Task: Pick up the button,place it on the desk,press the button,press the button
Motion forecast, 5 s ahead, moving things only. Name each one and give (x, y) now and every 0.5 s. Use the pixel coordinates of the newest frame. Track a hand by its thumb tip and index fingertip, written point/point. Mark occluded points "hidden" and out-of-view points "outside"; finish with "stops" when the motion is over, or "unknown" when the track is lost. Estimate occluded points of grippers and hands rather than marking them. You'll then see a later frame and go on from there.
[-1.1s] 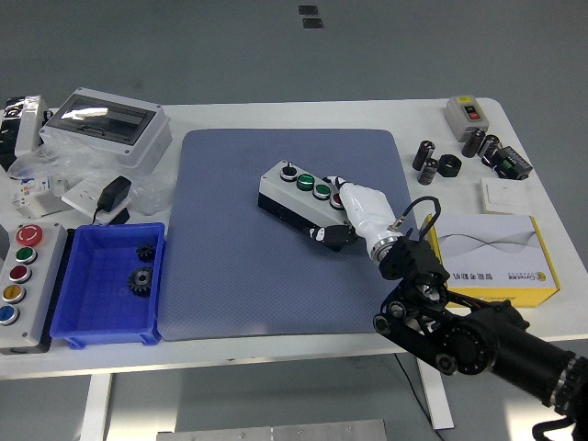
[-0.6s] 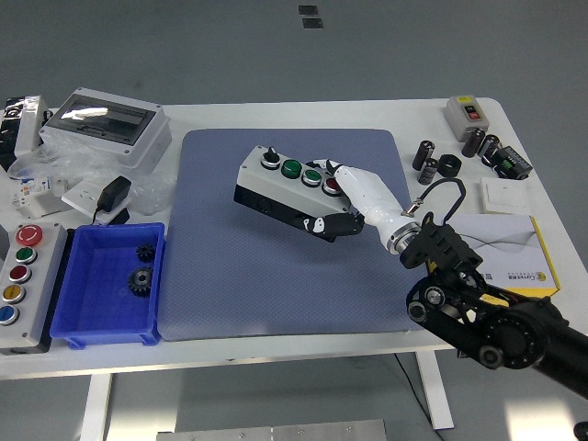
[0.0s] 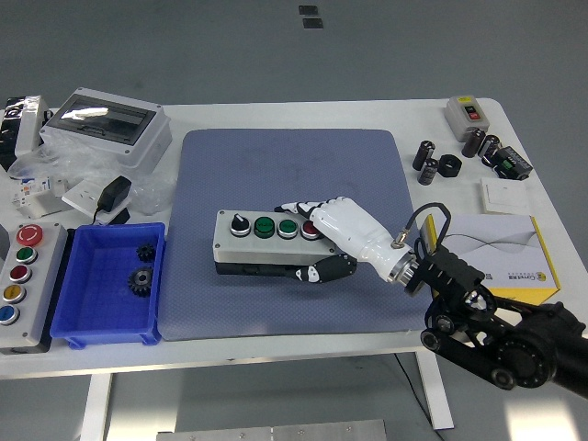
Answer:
grey four-button control box: (276, 243) (280, 253) (287, 251) (295, 249) stops
white five-fingered robot hand: (295, 274)/(276, 209) (293, 280)/(279, 218) (301, 277)/(287, 217) (305, 270)/(289, 210) (307, 263)/(290, 206) (325, 247)/(310, 189) (353, 226)/(342, 164) (365, 262)/(339, 233) (336, 243)/(314, 229) (334, 246)/(315, 231) (325, 185)/(297, 159)

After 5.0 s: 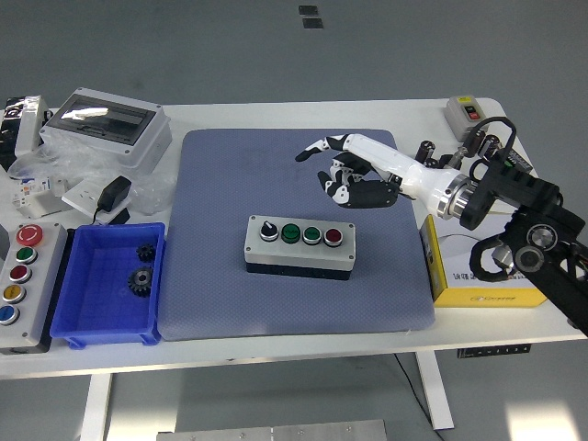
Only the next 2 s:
white five-fingered robot hand: (325, 185)/(297, 159) (418, 158)/(412, 114) (439, 157)/(431, 118) (450, 150)/(435, 117) (449, 150)/(435, 117)

